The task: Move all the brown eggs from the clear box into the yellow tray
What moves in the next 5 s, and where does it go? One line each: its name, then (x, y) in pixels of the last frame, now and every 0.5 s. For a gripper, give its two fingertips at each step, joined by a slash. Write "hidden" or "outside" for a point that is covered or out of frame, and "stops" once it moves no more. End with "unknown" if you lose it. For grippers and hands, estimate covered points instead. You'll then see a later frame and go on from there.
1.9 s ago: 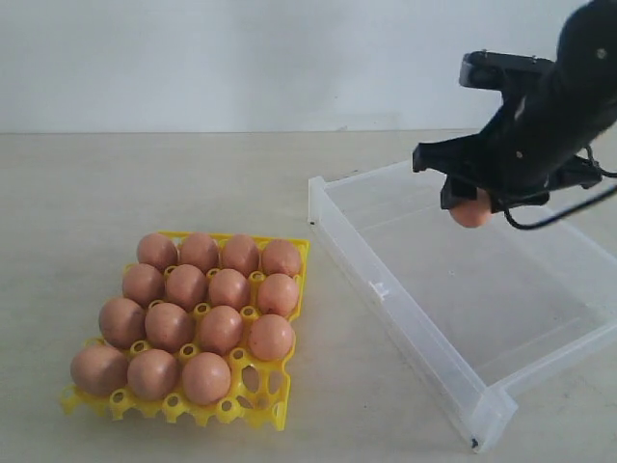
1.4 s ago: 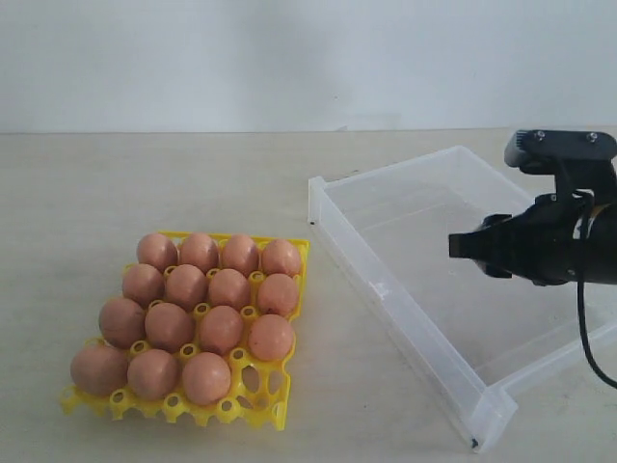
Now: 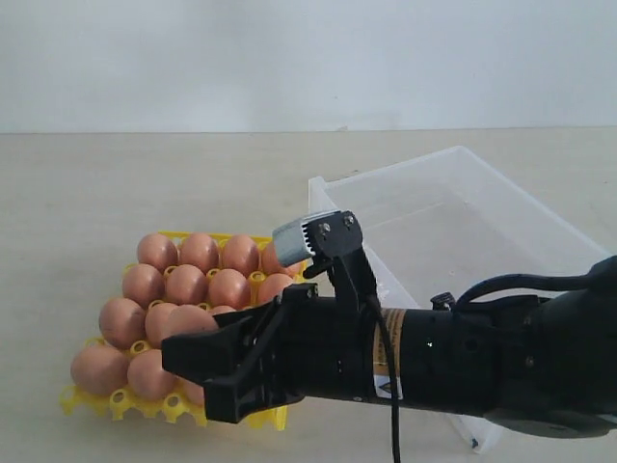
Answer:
brown egg: (191, 334) (198, 349) (229, 366) (242, 341) (243, 354) (244, 365) (252, 380) (255, 384) stops
robot's right gripper: (170, 353)/(206, 332) (177, 371)/(212, 343) (212, 389)/(243, 354) (233, 345)/(265, 317) (225, 382)/(254, 345) (225, 386)/(255, 347) (219, 393)/(259, 340) (229, 297)/(252, 280) (368, 52)/(368, 51) outside outside

